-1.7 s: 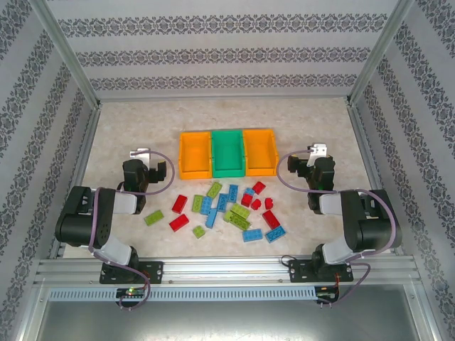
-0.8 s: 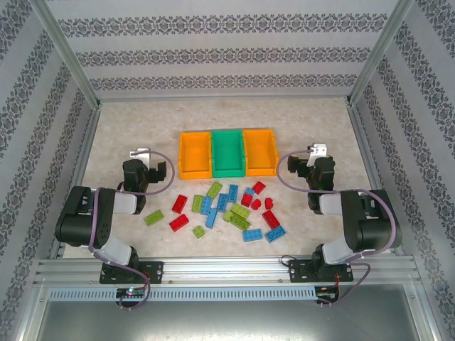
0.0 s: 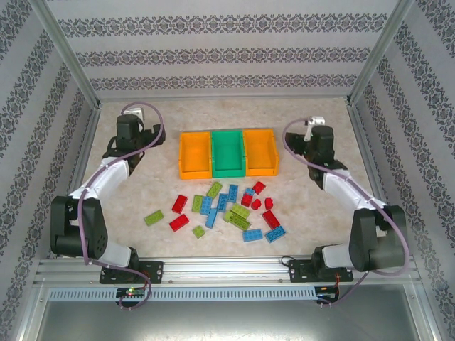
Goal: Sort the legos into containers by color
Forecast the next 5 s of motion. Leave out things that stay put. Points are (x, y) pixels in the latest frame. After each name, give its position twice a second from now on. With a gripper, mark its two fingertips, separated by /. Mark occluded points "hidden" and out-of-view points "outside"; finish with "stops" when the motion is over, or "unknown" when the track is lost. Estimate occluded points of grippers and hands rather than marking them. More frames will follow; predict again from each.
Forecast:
orange bin: (195, 155) (195, 155) (195, 155) (196, 148) (207, 141) stops
green bin: (227, 153) (227, 153) (227, 153) (228, 148) (238, 143) stops
orange bin: (260, 152) (260, 152) (260, 152) (261, 149) (270, 146) stops
robot's left gripper: (134, 132)/(158, 128) (154, 147)/(175, 141) (156, 146)/(177, 140) (156, 144)/(178, 138) (155, 145)/(177, 137) (165, 145)/(187, 142) (184, 160)/(205, 164) (201, 176)/(218, 185) (204, 184)/(220, 192) (204, 183)/(220, 191) (201, 182)/(216, 190)
robot's right gripper: (291, 135)/(311, 136) (265, 136)/(282, 137) (271, 148)/(283, 149) (273, 145)/(276, 146) (281, 142)/(287, 143) (279, 140)/(295, 141) (272, 150)/(290, 151) (275, 150)/(294, 152) (277, 156)/(295, 159) stops

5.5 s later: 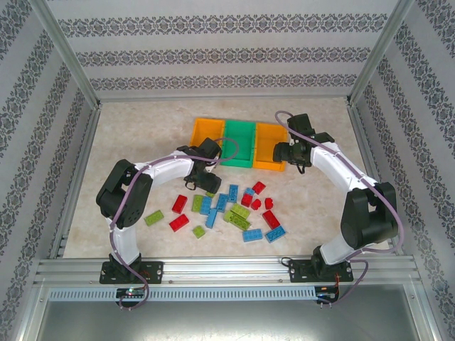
lime green lego brick: (213, 189) (209, 186) (204, 183) (202, 183) (202, 183) (201, 183) hidden hidden hidden (208, 151) (208, 151)
robot's left gripper: (197, 181)/(212, 188) (193, 179)/(209, 186) (184, 175)/(201, 181) (182, 171)/(201, 175) (191, 180)/(208, 185) (195, 182)/(206, 186) (197, 177)/(204, 179) (201, 136)/(208, 137) (203, 140)/(211, 140) (200, 141)/(217, 141) (185, 143)/(204, 142)
robot's right gripper: (280, 156)/(299, 159) (281, 156)/(300, 159) (282, 157)/(301, 160) (282, 155)/(301, 159) (282, 156)/(301, 160) (282, 156)/(301, 160) (281, 158)/(301, 161) (269, 159)/(288, 160) (245, 193)/(261, 188) (234, 218)/(251, 209) (236, 225)/(250, 216)

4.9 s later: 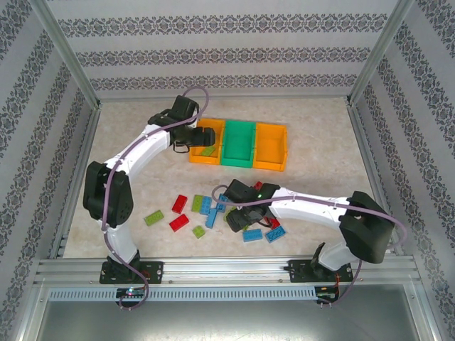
robot's left gripper: (191, 141)/(210, 140) (174, 147)/(194, 144) (169, 149)/(189, 146) (170, 154)/(189, 151) stops
robot's right gripper: (235, 223)/(250, 214) (233, 224)/(245, 216) (228, 222)/(241, 213) (235, 220)/(253, 211) (241, 230)/(262, 228) (240, 232)/(263, 231) (241, 230)/(262, 229) (240, 235)/(261, 233) (243, 235)/(259, 234) (243, 225)/(259, 224) (264, 175)/(280, 180)

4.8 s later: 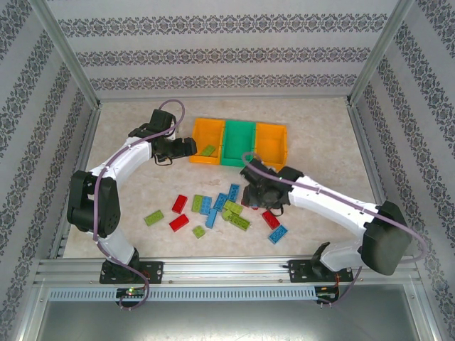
blue lego brick: hidden (272, 156) (269, 142) (267, 153) stops
red lego brick: (179, 204) (179, 204) (179, 204) (179, 204) (179, 204) (183, 199) (200, 175) (217, 150) (231, 132) (233, 140) (236, 147)
robot's left gripper: (173, 155)/(192, 151) (170, 159)/(191, 156) (165, 180)/(186, 177) (169, 193)/(189, 191) (171, 198)/(189, 197) (173, 204)/(186, 204) (178, 195)/(185, 195) (207, 135)/(213, 134) (231, 131)/(236, 130) (229, 135)/(240, 133) (224, 132)/(239, 130)
robot's right gripper: (250, 200)/(267, 201) (267, 153)/(282, 158) (265, 138)/(279, 143) (262, 139)/(281, 146) (261, 132)/(281, 141) (264, 126)/(285, 136) (276, 141)/(297, 150) (263, 179)/(284, 182) (260, 204)/(281, 205) (262, 217)/(280, 216) (265, 219)/(276, 217)

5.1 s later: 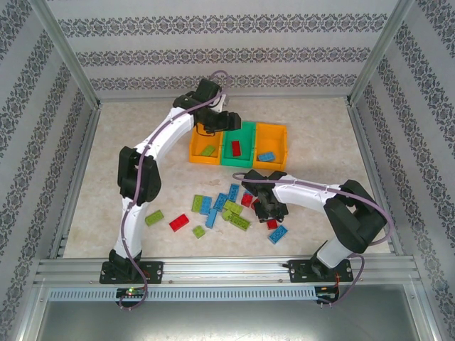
red lego brick: (271, 221) (265, 206) (252, 151) (243, 133) (245, 138) (246, 142) stops
lime green lego brick: (154, 217) (154, 217) (154, 217) (154, 217) (154, 217) (154, 217) (154, 217) (154, 217) (158, 202) (168, 165) (196, 135)
robot's left gripper: (222, 129)/(237, 127) (192, 138)/(211, 135) (158, 176)/(180, 169) (147, 205)/(169, 192) (149, 218)/(171, 203) (146, 223)/(169, 208) (146, 224)/(168, 210) (145, 224)/(165, 212) (147, 223)/(161, 215) (158, 179)/(171, 170) (192, 137)/(203, 129)
robot's right gripper: (266, 219)/(274, 217) (261, 204)/(268, 203) (243, 139)/(250, 141) (241, 130)/(247, 132) (242, 133)/(250, 136) (238, 131)/(252, 136) (236, 130)/(251, 136) (237, 131)/(252, 137) (237, 130)/(253, 136) (246, 137)/(263, 143) (251, 155)/(269, 160)

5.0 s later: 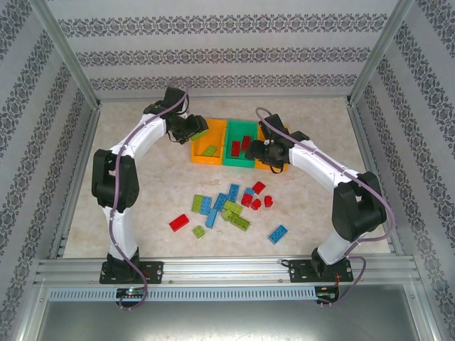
lime green lego brick: (198, 133) (206, 137) (209, 138) stops
small rounded red lego piece: (268, 201) (268, 201) (268, 201) (268, 201) (268, 201) hidden (242, 135) (243, 140) stops
robot's left gripper: (192, 137)/(204, 130) (203, 138)/(217, 129) (201, 140)/(221, 130) (198, 144)/(218, 136) (196, 142)/(217, 135) (192, 143)/(213, 138) (174, 173)/(197, 171) (165, 203)/(189, 197) (161, 231)/(183, 215) (168, 225)/(188, 208) (171, 229)/(191, 214)
robot's right gripper: (251, 155)/(269, 161) (255, 167)/(272, 174) (261, 179)/(279, 184) (263, 195)/(277, 198) (266, 199)/(273, 200) (267, 179)/(272, 180) (243, 132)/(247, 134) (239, 130)/(250, 135) (237, 123)/(251, 129) (247, 116)/(261, 123) (246, 118)/(260, 124)

